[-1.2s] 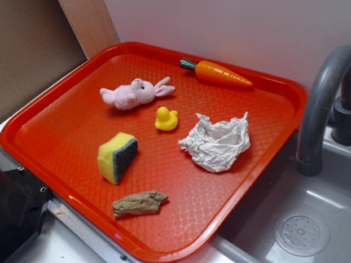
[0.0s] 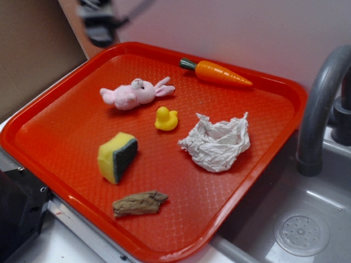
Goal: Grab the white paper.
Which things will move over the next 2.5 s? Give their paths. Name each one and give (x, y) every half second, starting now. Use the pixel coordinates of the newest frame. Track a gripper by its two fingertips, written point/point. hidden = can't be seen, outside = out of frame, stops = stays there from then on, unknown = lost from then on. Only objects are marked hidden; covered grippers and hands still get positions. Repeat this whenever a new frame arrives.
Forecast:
crumpled white paper: (216, 143) (216, 143) (216, 144) (209, 126) (196, 97) (183, 67)
black robot gripper: (103, 44)/(145, 0) (155, 107)/(194, 62) (189, 151)/(225, 106) (185, 139)/(215, 103) (175, 109)/(196, 84) (165, 78)/(177, 65)

